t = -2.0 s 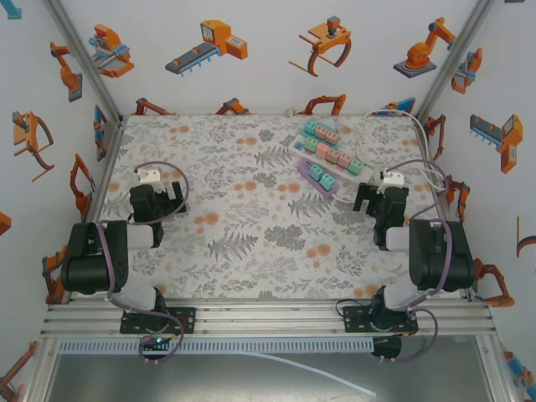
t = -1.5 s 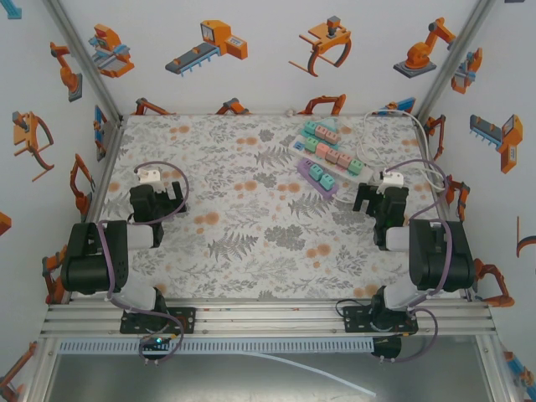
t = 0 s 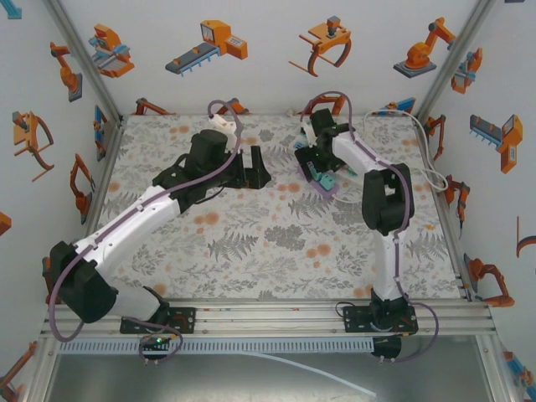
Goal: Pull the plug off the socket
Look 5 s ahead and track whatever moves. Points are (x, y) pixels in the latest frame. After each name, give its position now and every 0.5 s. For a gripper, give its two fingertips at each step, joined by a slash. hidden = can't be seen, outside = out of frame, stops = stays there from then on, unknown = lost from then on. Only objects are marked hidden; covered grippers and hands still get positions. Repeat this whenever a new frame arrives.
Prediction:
purple power strip: (317, 178) (302, 198) (286, 217) (279, 261) (279, 261) (278, 260) (276, 260) stops
teal plug: (327, 182) (314, 200) (301, 218) (296, 260) (296, 261) (295, 261) (293, 260) (291, 259) (289, 258) (289, 255) (296, 248)
teal plug: (316, 173) hidden hidden hidden (278, 259) (277, 259) (276, 259) stops
white power strip: (330, 160) (324, 160) (318, 161) (309, 167) stops
green plug: (355, 167) (346, 169) (337, 171) (322, 178) stops
dusty pink plug: hidden hidden (327, 162) (315, 168) stops
robot's left gripper: (241, 159)/(268, 162) (233, 164)/(261, 167) (211, 178)/(239, 189) (202, 191)/(230, 204) (202, 201)/(230, 210) (214, 215)/(240, 216) (234, 226)/(253, 225) (243, 236)/(254, 235) (245, 241)/(255, 240) (245, 241)/(254, 240) (236, 241)/(249, 240)
robot's right gripper: (306, 168)/(327, 160) (305, 173)/(316, 168) (275, 214)/(283, 203) (267, 261)/(272, 248) (261, 259)/(270, 239) (290, 268)/(295, 244) (282, 268)/(284, 257) (278, 264)/(279, 254) (278, 262)/(279, 253) (279, 259)/(280, 250) (283, 246)/(286, 237)

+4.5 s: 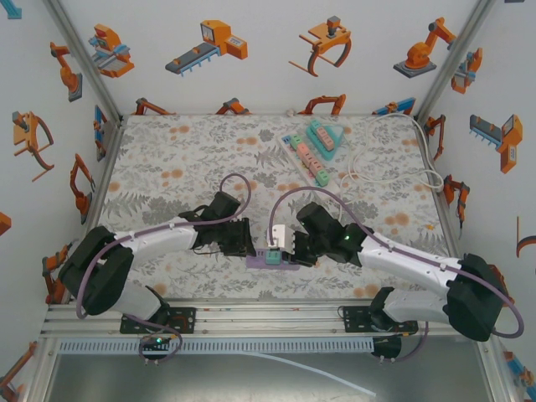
teal plug: (289, 255) (296, 248) (324, 242) (347, 235) (351, 230) (355, 225) (355, 225) hidden hidden hidden hidden
teal plug: (273, 257) (273, 257) (273, 257) (273, 257) (273, 257) (273, 257) (273, 257) (273, 257) (272, 256) (271, 255) (279, 240)
robot's left gripper: (245, 241)/(254, 240) (236, 241)/(248, 240) (237, 208)/(254, 210) (239, 197)/(257, 212) (227, 188)/(248, 201) (204, 192)/(232, 185) (202, 213)/(230, 205) (225, 228)/(249, 227) (240, 234)/(256, 236) (245, 241)/(252, 242) (246, 243)/(254, 244)
robot's right gripper: (279, 259)/(280, 250) (284, 245)/(286, 236) (321, 207)/(326, 210) (360, 217)/(364, 224) (359, 208)/(366, 219) (367, 195)/(380, 211) (329, 186)/(346, 184) (273, 244)/(279, 223) (260, 255)/(262, 240) (258, 254)/(258, 245) (254, 251)/(255, 242)

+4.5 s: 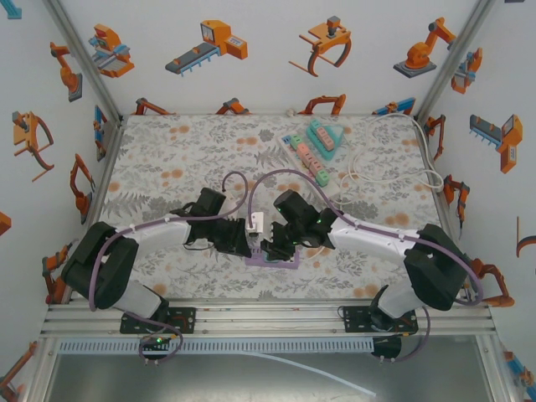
teal plug: (271, 255) (279, 240) (288, 225) (296, 210) (348, 213) (348, 235) (347, 239) stops
robot's left gripper: (245, 241)/(252, 242) (246, 243)/(254, 244) (242, 242)/(251, 243) (239, 213)/(249, 217) (239, 194)/(255, 210) (243, 196)/(258, 213) (245, 196)/(260, 213) (248, 192)/(263, 208) (248, 188)/(264, 205) (243, 186)/(261, 202) (239, 187)/(258, 203)
robot's right gripper: (258, 254)/(258, 245) (254, 251)/(255, 242) (256, 243)/(257, 233) (293, 191)/(300, 188) (357, 192)/(364, 196) (361, 218)/(365, 225) (358, 220)/(365, 230) (365, 207)/(374, 217) (323, 141)/(351, 139) (302, 164)/(327, 156) (304, 174)/(321, 166)

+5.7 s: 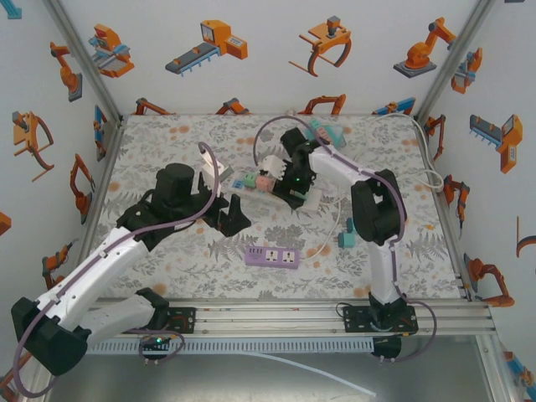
white power strip: (275, 191) (269, 205) (264, 219) (261, 225) stops
green plug: (298, 193) (296, 204) (294, 215) (292, 220) (292, 220) (292, 220) (292, 220) (292, 220) (301, 216) (323, 204) (346, 192)
robot's left gripper: (231, 191)/(251, 208) (219, 194)/(241, 211) (220, 192)/(244, 208) (198, 182)/(226, 189) (188, 196)/(207, 187) (198, 207)/(214, 199) (211, 212)/(221, 209) (211, 213)/(221, 210) (210, 215)/(220, 212) (201, 219)/(220, 215) (210, 179)/(232, 177)
robot's right gripper: (282, 200)/(288, 184) (273, 232)/(273, 213) (273, 232)/(274, 211) (275, 217)/(278, 196) (283, 216)/(288, 201) (280, 218)/(283, 209) (280, 219)/(281, 210) (280, 220)/(281, 211) (279, 218)/(280, 209) (288, 197)/(292, 190) (343, 171)/(350, 174)

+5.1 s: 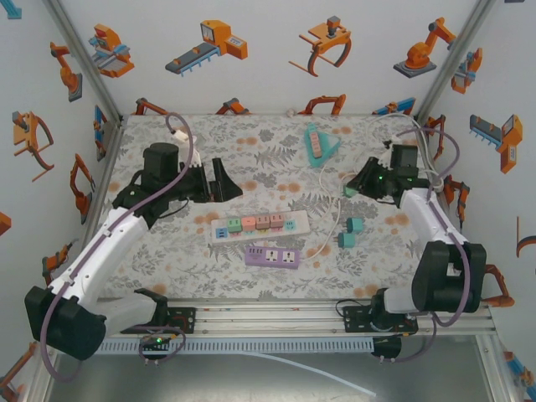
robot's left gripper: (216, 176)/(237, 176) (239, 183)/(258, 192) (237, 183)/(256, 192) (231, 181)/(253, 190) (199, 181)/(226, 180) (184, 200)/(208, 190) (193, 211)/(216, 200) (202, 215)/(221, 206) (206, 222)/(218, 216) (211, 221)/(222, 217) (213, 222)/(225, 218)
robot's right gripper: (355, 172)/(362, 177) (364, 178)/(368, 185) (360, 170)/(365, 180) (364, 163)/(373, 175) (332, 119)/(347, 119) (264, 187)/(268, 163) (261, 223)/(258, 209) (265, 227)/(263, 214) (265, 225)/(263, 216) stops

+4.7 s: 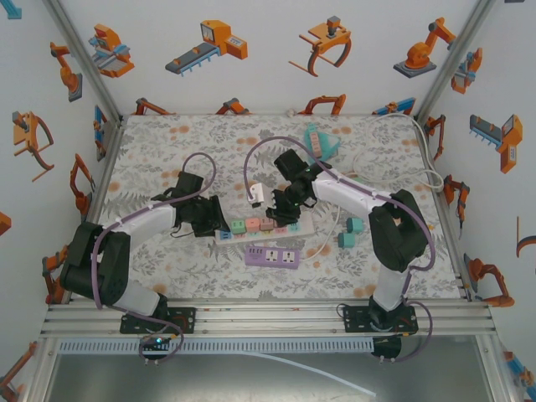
dusty pink plug: (279, 219) (279, 213) (300, 192) (345, 183) (359, 190) (351, 195) (351, 196) (352, 196) (352, 197) hidden hidden
robot's left gripper: (213, 222)/(225, 218) (212, 222)/(224, 218) (209, 191)/(224, 188) (258, 174)/(272, 184) (275, 178)/(290, 201) (276, 174)/(292, 196) (275, 172)/(292, 193) (270, 172)/(289, 193) (230, 165)/(256, 174) (197, 188)/(220, 180) (191, 208)/(213, 197)
robot's right gripper: (267, 223)/(266, 215) (268, 219)/(267, 210) (285, 181)/(289, 175) (347, 157)/(353, 161) (359, 185)/(364, 190) (351, 180)/(356, 185) (350, 180)/(357, 188) (357, 174)/(367, 183) (337, 139)/(350, 141) (266, 192)/(270, 170) (261, 231)/(258, 213)

